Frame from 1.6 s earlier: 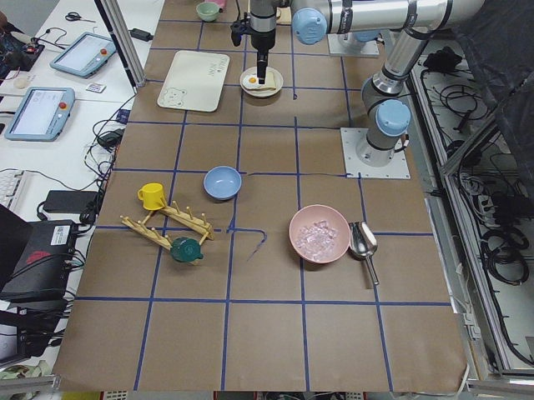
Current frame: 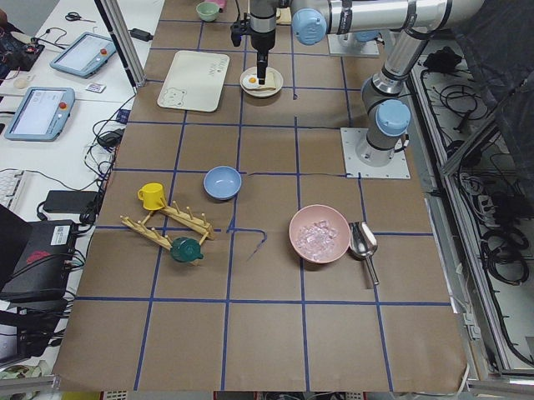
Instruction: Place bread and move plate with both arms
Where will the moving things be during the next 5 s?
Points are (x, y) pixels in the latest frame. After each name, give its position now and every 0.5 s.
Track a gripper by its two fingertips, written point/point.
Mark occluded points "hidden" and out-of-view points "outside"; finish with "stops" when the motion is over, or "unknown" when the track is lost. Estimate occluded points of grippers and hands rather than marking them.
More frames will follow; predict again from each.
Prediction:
robot's right gripper: outside outside outside (253, 7)/outside (258, 20)/(260, 8) (263, 22)/(264, 15) (264, 20)/(265, 16) (265, 19)/(265, 18) (265, 17)/(265, 16) (264, 10)/(264, 9) outside

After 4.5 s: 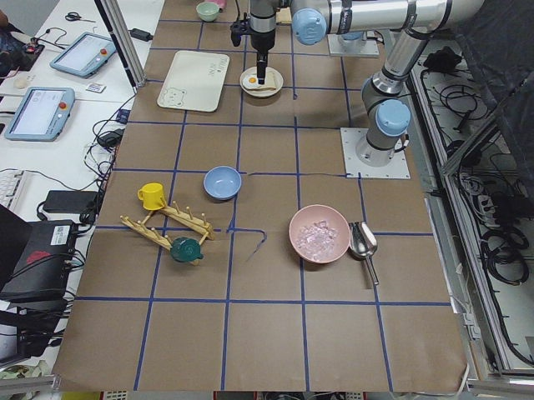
plain bread slice: hidden hidden hidden hidden hidden (256, 61) (258, 71) (259, 76) stops
robot's right gripper: (264, 9)/(264, 9) outside outside (237, 20)/(237, 20) (250, 53)/(250, 52) (257, 73)/(257, 72) (259, 77)/(259, 76) (252, 73)/(251, 65) (234, 25)/(234, 13) outside outside

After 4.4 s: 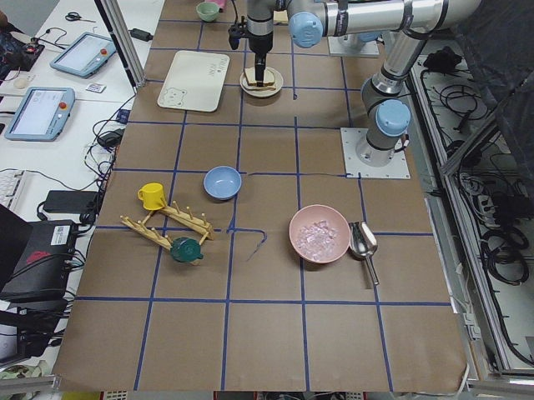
round cream plate: (261, 82) (261, 82) (261, 82) (261, 82) (261, 82) (261, 81) (259, 80) (258, 78) (247, 72) (235, 67) (223, 67)
robot's left gripper: (260, 88)/(260, 71) (260, 92)/(260, 75) (255, 94)/(255, 78) (253, 98)/(253, 83) (254, 102)/(255, 88) (257, 106)/(258, 93) (258, 102)/(259, 99) (256, 95)/(256, 94) (247, 88)/(247, 87) (230, 85)/(230, 84) (207, 83)/(207, 82)

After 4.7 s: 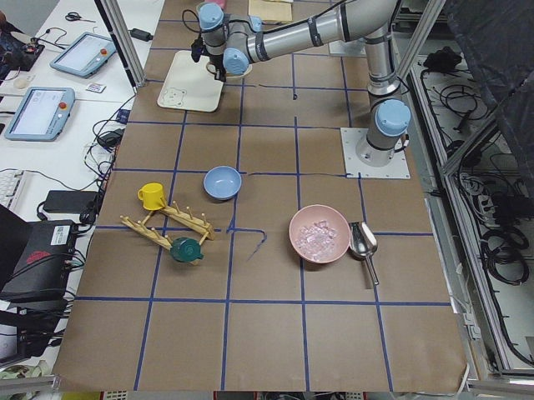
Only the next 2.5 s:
round cream plate: (230, 65) (219, 68) (207, 72) (195, 75) stops
robot's left gripper: (222, 83)/(222, 82) (200, 84)/(200, 83) (189, 88)/(189, 87) (188, 94)/(189, 88) (187, 101)/(190, 82) (196, 92)/(199, 75)

